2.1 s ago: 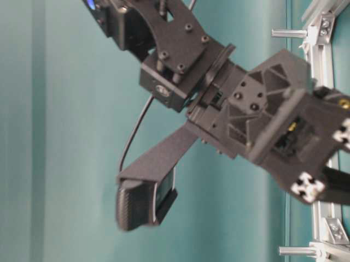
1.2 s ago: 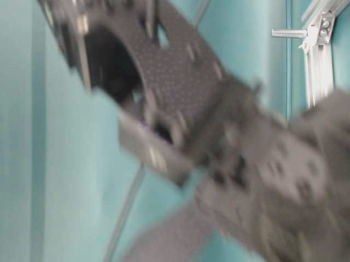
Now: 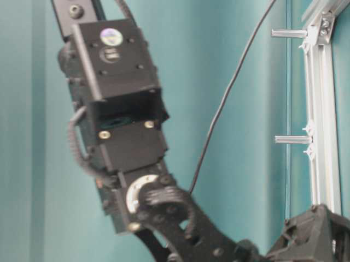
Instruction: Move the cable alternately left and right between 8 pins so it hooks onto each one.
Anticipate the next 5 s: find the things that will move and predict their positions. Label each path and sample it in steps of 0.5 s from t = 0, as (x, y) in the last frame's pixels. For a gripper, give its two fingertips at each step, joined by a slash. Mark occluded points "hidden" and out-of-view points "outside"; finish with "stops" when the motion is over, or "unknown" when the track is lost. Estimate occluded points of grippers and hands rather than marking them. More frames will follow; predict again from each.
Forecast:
white flat cable: hidden hidden hidden (331, 235) hidden hidden hidden (284, 259) (290, 248) (288, 238) (298, 229)
robot's right gripper: outside outside outside (315, 232)/(318, 218) outside outside outside outside/(278, 256) (291, 253)/(293, 241) (282, 224)/(285, 212) (300, 205)/(303, 192)

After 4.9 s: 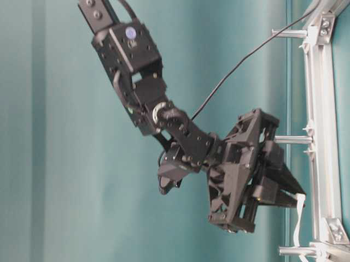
white flat cable: (297, 227) (301, 239) (312, 244) (316, 222) (305, 188) (289, 159) (279, 144) (278, 139) (286, 132) (289, 132) (299, 133)
robot's right gripper: (297, 206)/(300, 194) (299, 237)/(303, 224) (304, 242)/(308, 229) (327, 208)/(330, 195) (305, 116)/(307, 105) (279, 61)/(281, 51) (260, 40)/(261, 31) (245, 27)/(244, 20) (246, 29)/(243, 24) (240, 35)/(236, 31) (265, 37)/(260, 34)

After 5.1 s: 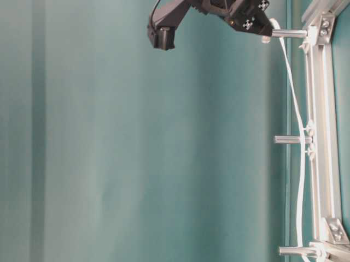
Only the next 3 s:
white flat cable: (302, 133) (302, 135) (301, 134) (299, 133) (299, 133) (303, 137) (306, 141)
robot's right gripper: (271, 34)/(266, 30) (286, 25)/(286, 18) (292, 7)/outside (283, 23)/(291, 12) (295, 20)/(303, 9) (289, 31)/outside (249, 18)/outside

